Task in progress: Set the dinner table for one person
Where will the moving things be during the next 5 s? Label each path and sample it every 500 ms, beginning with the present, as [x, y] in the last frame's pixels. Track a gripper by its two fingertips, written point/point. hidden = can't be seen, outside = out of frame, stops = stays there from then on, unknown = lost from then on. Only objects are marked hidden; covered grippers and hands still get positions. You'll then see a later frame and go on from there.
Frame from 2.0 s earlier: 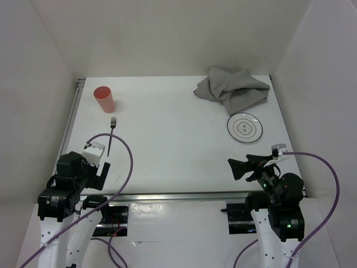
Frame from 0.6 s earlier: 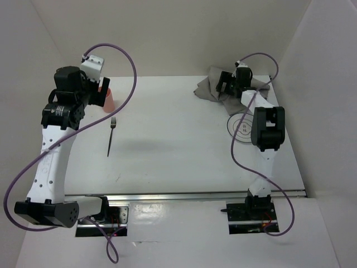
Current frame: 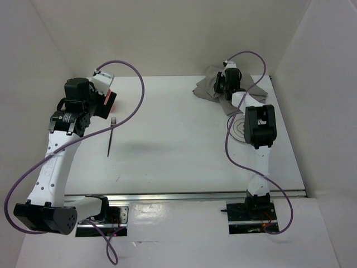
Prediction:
grey cloth placemat: [229, 90] [183, 78] [179, 129] [179, 147] [179, 147] [179, 147] [179, 147] [177, 147] [182, 146] stops
robot's left gripper: [88, 97]/[107, 105] [101, 101]/[119, 112] [97, 101]/[115, 112] [113, 114]/[127, 126] [125, 134]/[136, 146] [129, 133]/[140, 138] [136, 139]/[141, 142] [132, 134]/[132, 134] [131, 130]/[137, 133] [130, 129]/[138, 134] [132, 153]/[140, 152]
robot's right gripper: [214, 85]/[216, 85] [177, 58]/[180, 57] [168, 88]/[182, 86] [193, 98]/[209, 100] [186, 131]/[201, 129] [162, 154]/[177, 146] [161, 150]/[170, 146] [177, 127]/[177, 127] [225, 127]/[240, 133] [205, 100]/[218, 102] [195, 101]/[206, 102]

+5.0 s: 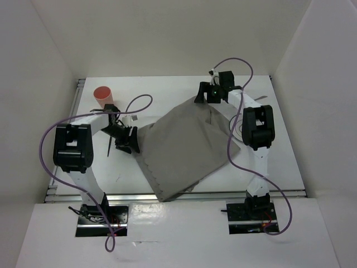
grey cloth placemat: [182, 146] [182, 146] [183, 145] [175, 118] [172, 119] [167, 140] [171, 142] stops
robot's left gripper: [132, 152]/[139, 152] [132, 148]/[139, 145] [137, 144]/[137, 144] [126, 112]/[126, 112] [107, 106]/[107, 106] [107, 112]/[107, 112] [123, 103]/[133, 105] [117, 125]/[128, 129] [111, 153]/[122, 155] [116, 159]/[125, 162] [121, 163]/[123, 163]
robot's right gripper: [195, 101]/[206, 102] [194, 102]/[204, 102] [198, 101]/[199, 101] [207, 82]/[207, 82] [224, 89]/[224, 89] [220, 110]/[220, 110] [204, 95]/[214, 98] [211, 114]/[223, 116] [209, 157]/[219, 161] [207, 170]/[218, 175] [207, 170]/[211, 171]

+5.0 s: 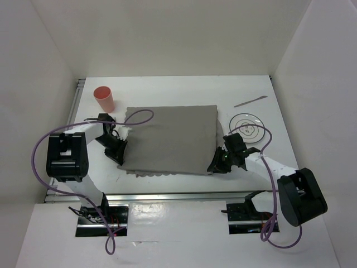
grey cloth placemat: [171, 140] [171, 139] [171, 138] [174, 138] [175, 138] [175, 139] [175, 139] [176, 133] stops
robot's left gripper: [122, 164]/[122, 164] [122, 161]/[122, 161] [121, 153]/[121, 153] [125, 142]/[125, 142] [129, 167]/[129, 167] [123, 152]/[133, 159] [135, 144]/[143, 150] [140, 133]/[148, 137] [141, 131]/[149, 136] [139, 129]/[150, 136] [129, 108]/[142, 116]
robot's right gripper: [208, 170]/[211, 171] [206, 165]/[212, 167] [208, 162]/[208, 162] [212, 133]/[212, 133] [222, 161]/[224, 162] [223, 144]/[225, 145] [213, 143]/[213, 143] [214, 134]/[214, 134] [217, 140]/[217, 140] [217, 129]/[225, 134] [236, 140]/[240, 152]

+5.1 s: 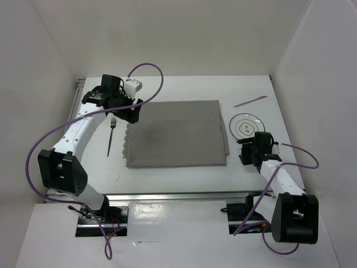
white patterned plate: [247, 128] [247, 128] [249, 128] [231, 129] [182, 130] [175, 135] stops
dark metal fork: [111, 136] [111, 136] [111, 136] [111, 136] [111, 136] [111, 136] [111, 136] [111, 136] [113, 132] [121, 123] [145, 133]
robot's left gripper: [124, 113]/[138, 120] [121, 121]/[135, 126] [119, 121]/[133, 127] [112, 121]/[127, 127] [104, 124]/[119, 128] [102, 128]/[117, 132] [98, 136]/[114, 140] [104, 140]/[117, 145] [112, 139]/[112, 139] [120, 118]/[120, 118] [145, 137]/[145, 137]
robot's right gripper: [238, 142]/[240, 155] [242, 134]/[240, 147] [242, 140]/[242, 140] [246, 117]/[246, 117] [191, 130]/[191, 130] [189, 140]/[191, 142] [189, 128]/[197, 132] [193, 123]/[203, 126] [198, 118]/[208, 121] [200, 122]/[210, 124] [204, 121]/[215, 124]

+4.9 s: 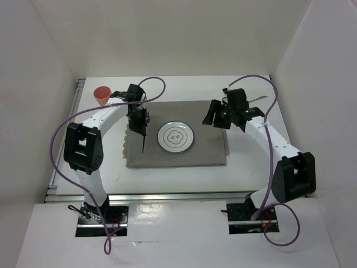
silver table knife: [251, 101] [251, 101] [251, 101] [251, 101] [251, 101] [251, 101] [251, 103] [249, 107] [248, 108] [241, 111] [220, 120]
robot's left gripper: [145, 134]/[145, 134] [147, 142]/[147, 142] [142, 141]/[151, 141] [137, 132]/[154, 133] [130, 128]/[148, 130] [127, 128]/[144, 130] [123, 127]/[140, 129] [123, 124]/[141, 125] [123, 123]/[141, 124] [121, 122]/[139, 124] [112, 119]/[131, 119]
robot's right gripper: [203, 122]/[214, 125] [207, 123]/[217, 126] [209, 118]/[224, 123] [243, 92]/[253, 104] [243, 95]/[251, 107] [245, 100]/[251, 108] [248, 105]/[249, 106] [242, 113]/[247, 116] [241, 116]/[247, 118] [247, 118]/[247, 118] [219, 126]/[219, 126]

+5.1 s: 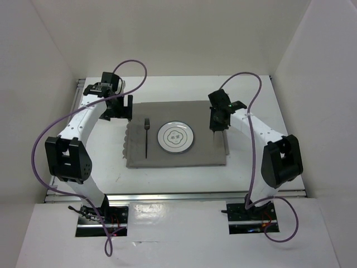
silver table knife: [215, 122] [208, 141] [205, 135] stops
pink plastic cup: hidden hidden hidden hidden [104, 99] [104, 99] [105, 100] [105, 101] [120, 99] [151, 104] [158, 111]
robot's left gripper: [112, 120]/[130, 120] [110, 121]/[129, 120] [109, 121]/[127, 120] [108, 121]/[126, 120] [87, 93]/[107, 91] [79, 87]/[94, 85] [88, 96]/[102, 94] [96, 100]/[96, 100] [116, 83]/[116, 83] [146, 100]/[146, 100] [152, 105]/[152, 105]
robot's right gripper: [215, 129]/[215, 129] [208, 149]/[208, 149] [204, 139]/[204, 139] [202, 141]/[207, 141] [195, 126]/[211, 127] [194, 124]/[211, 125] [195, 127]/[211, 128] [195, 127]/[211, 127] [170, 109]/[183, 107] [157, 101]/[169, 100] [163, 107]/[170, 107]

